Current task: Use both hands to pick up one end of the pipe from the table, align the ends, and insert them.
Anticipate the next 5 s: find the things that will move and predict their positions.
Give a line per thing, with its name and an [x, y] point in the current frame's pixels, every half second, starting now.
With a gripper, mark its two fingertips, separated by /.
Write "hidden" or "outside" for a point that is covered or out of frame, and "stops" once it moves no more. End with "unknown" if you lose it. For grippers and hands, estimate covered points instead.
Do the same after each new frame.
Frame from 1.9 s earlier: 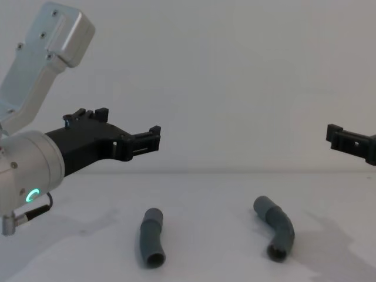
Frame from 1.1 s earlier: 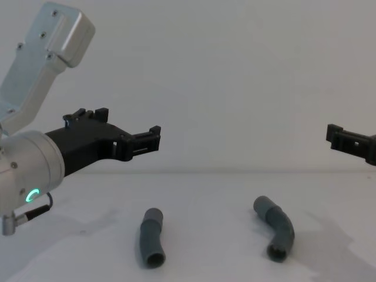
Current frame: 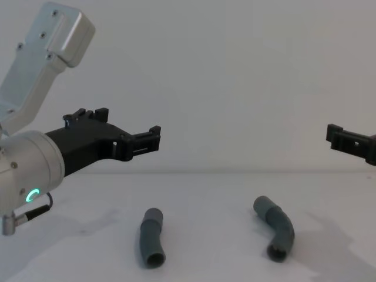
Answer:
robot's left gripper: [108, 112]/[157, 132] [108, 112]/[157, 132] [108, 112]/[157, 132] [108, 114]/[157, 134] [116, 136]/[163, 157] [122, 169]/[169, 191] [121, 193]/[168, 215] [125, 204]/[172, 225] [132, 215]/[178, 235] [142, 219]/[188, 236] [152, 222]/[194, 236]

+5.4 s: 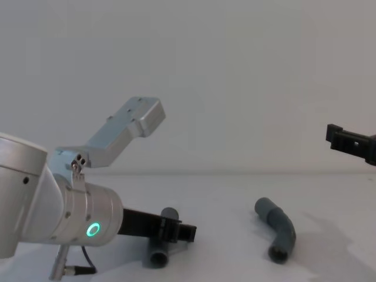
robot's left gripper: [158, 224]/[191, 235] [162, 226]/[190, 235] [164, 228]/[188, 235] [167, 229]/[186, 235] stops
robot's right gripper: [330, 127]/outside [330, 127]/outside [330, 127]/outside [330, 127]/outside [327, 130]/outside [307, 148]/[359, 139] [292, 171]/[343, 160] [275, 183]/[326, 172] [265, 193]/[317, 185] [257, 203]/[309, 195] [254, 209]/[305, 202]

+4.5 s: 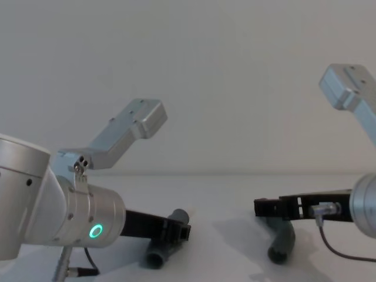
gray hose with white connector: [166, 236] [166, 236] [166, 236] [166, 236] [166, 236] [166, 236] [166, 236] [167, 236] [169, 235] [173, 216] [175, 198]
gray hose with gray socket: [279, 229] [279, 229] [279, 229] [279, 229] [279, 229] [280, 229] [285, 228] [288, 227] [289, 224] [293, 196] [299, 174]
robot's left gripper: [167, 229]/[185, 235] [167, 229]/[185, 235] [167, 229]/[185, 235] [167, 229]/[185, 235] [167, 229]/[185, 235] [167, 230]/[185, 235] [167, 230]/[185, 235] [167, 230]/[185, 235] [169, 228]/[186, 234] [177, 209]/[194, 217] [186, 183]/[201, 192]
robot's right gripper: [257, 203]/[309, 195] [254, 209]/[305, 202] [255, 214]/[306, 210] [260, 220]/[311, 216] [261, 224]/[313, 220] [266, 225]/[306, 222] [279, 226]/[294, 225] [283, 226]/[291, 225] [284, 224]/[292, 223] [285, 190]/[293, 189] [290, 168]/[298, 166]

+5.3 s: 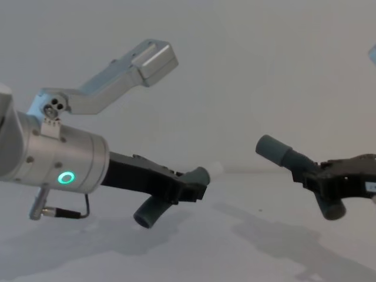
gray hose with white connector: [175, 192] [165, 205] [160, 219] [165, 226] [169, 231] [172, 231] [177, 229] [180, 229] [183, 229] [186, 229] [188, 230]
gray hose with gray socket: [305, 172] [320, 187] [331, 202] [330, 209] [326, 211] [325, 219] [325, 229] [325, 237] [323, 237] [321, 236] [319, 234]
robot's left gripper: [187, 182]/[201, 192] [177, 199]/[188, 211] [178, 213]/[186, 227] [185, 221]/[192, 236] [190, 228]/[195, 243] [190, 228]/[195, 243] [195, 225]/[200, 240] [202, 226]/[207, 241] [202, 228]/[208, 243] [206, 227]/[212, 241] [209, 227]/[215, 241]
robot's right gripper: [294, 168]/[301, 165] [312, 186]/[317, 180] [326, 209]/[329, 202] [327, 221]/[328, 211] [318, 214]/[320, 204] [319, 235]/[320, 225] [320, 245]/[321, 234] [318, 244]/[318, 234] [316, 243]/[317, 233] [314, 243]/[315, 233] [311, 240]/[312, 230]

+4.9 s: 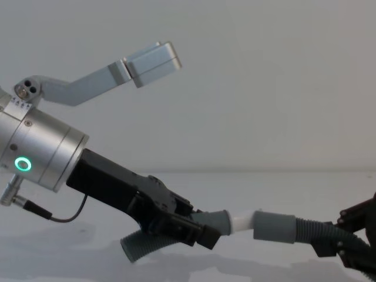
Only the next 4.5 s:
gray hose with white connector: [188, 229] [186, 232] [179, 233] [181, 233] [182, 234] [183, 234] [187, 233] stops
robot's left gripper: [209, 227]/[215, 241] [208, 229]/[214, 244] [202, 229]/[207, 244] [202, 230]/[208, 244] [205, 230]/[211, 245] [205, 232]/[211, 247] [208, 230]/[214, 246] [216, 230]/[222, 246] [221, 231]/[226, 246] [222, 231]/[227, 246]
robot's right gripper: [312, 242]/[313, 232] [309, 235]/[310, 226] [309, 234]/[310, 225] [312, 241]/[313, 231] [313, 241]/[313, 231] [310, 235]/[311, 226] [311, 242]/[312, 232] [311, 246]/[312, 236] stops

